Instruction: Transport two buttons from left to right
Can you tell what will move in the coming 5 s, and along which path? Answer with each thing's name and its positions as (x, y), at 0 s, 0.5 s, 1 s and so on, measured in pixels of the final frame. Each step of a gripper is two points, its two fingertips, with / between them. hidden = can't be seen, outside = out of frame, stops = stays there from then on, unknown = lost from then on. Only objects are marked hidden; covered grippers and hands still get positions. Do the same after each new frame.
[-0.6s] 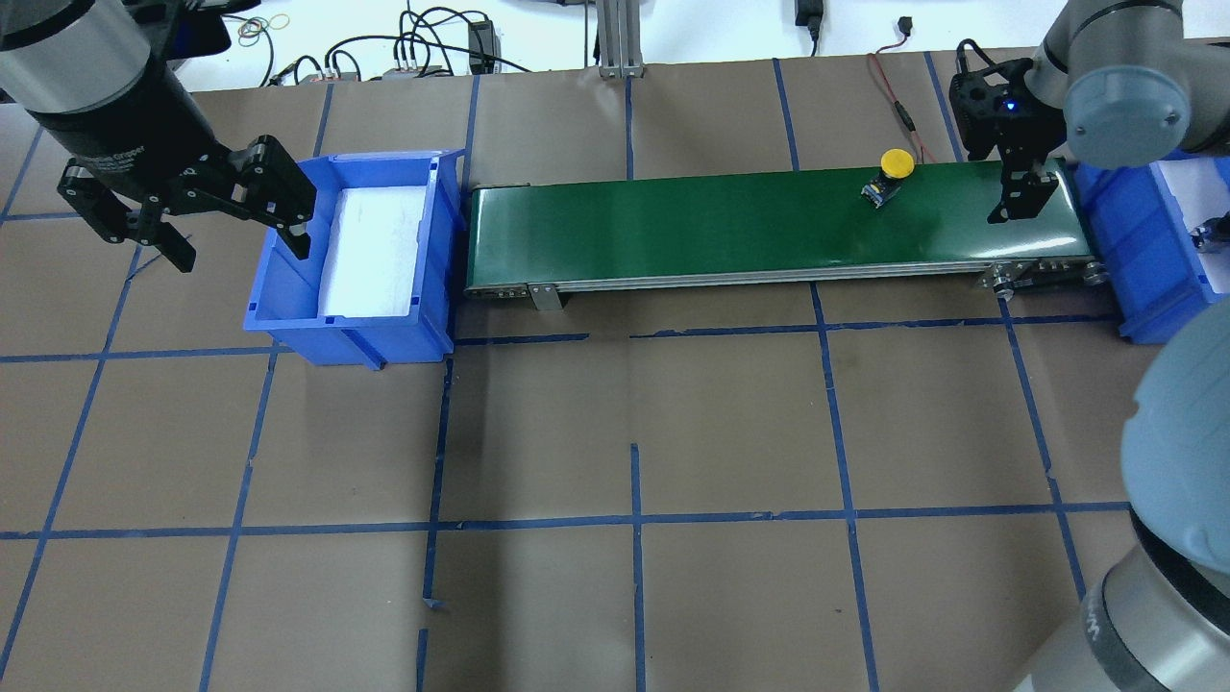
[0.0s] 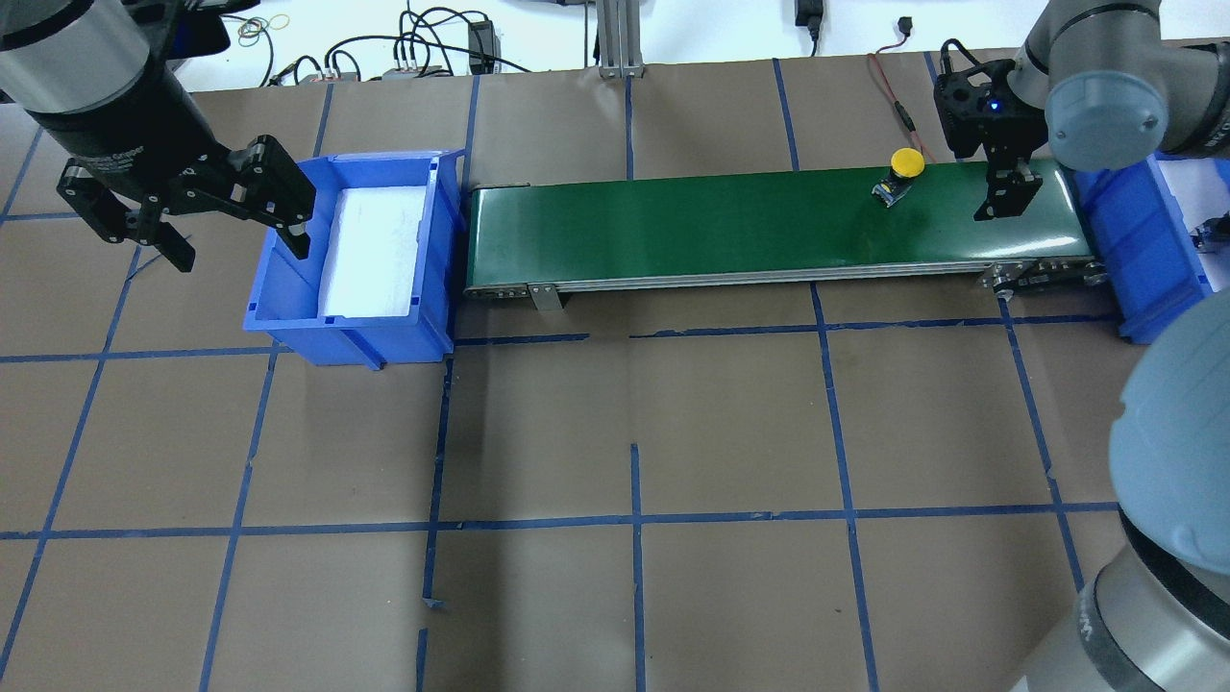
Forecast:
yellow-capped push button: (898, 177) (909, 176) (921, 175) (929, 174) (943, 172) (954, 171) (963, 170) (974, 166) (1008, 138) (1126, 98) (1219, 148)
robot's right gripper: (982, 216)/(964, 158) (976, 215)/(960, 157) (974, 214)/(958, 156) (975, 210)/(959, 152) (978, 196)/(963, 137) (977, 196)/(962, 137) (977, 196)/(962, 140) (975, 188)/(966, 155) (999, 171)/(993, 146) (1137, 115)/(1131, 87) outside/(1226, 141)

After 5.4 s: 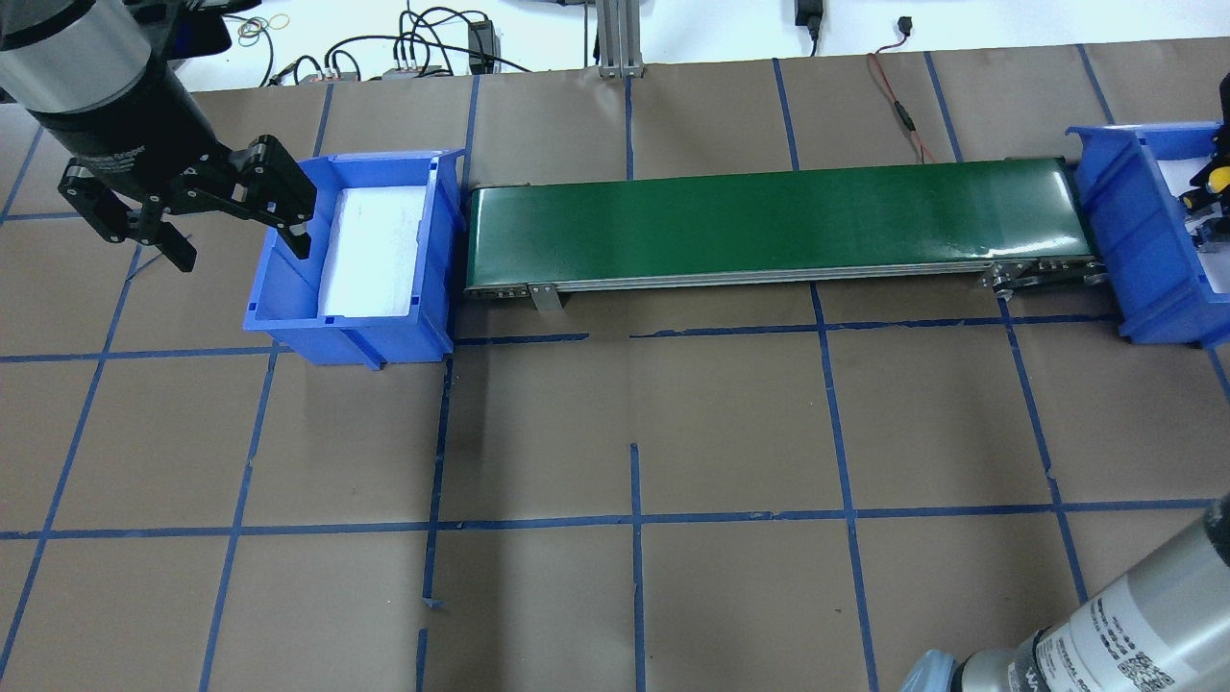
yellow-capped push button: (1211, 190) (1202, 211) (1202, 222) stops
robot's right gripper: (1200, 210)/(1198, 185) (1177, 235)/(1176, 212) (1167, 248)/(1167, 225) (1184, 260)/(1184, 203) outside outside outside (1037, 150)/(1107, 87) (849, 141)/(944, 114) (835, 120)/(938, 119) (832, 122)/(935, 123)

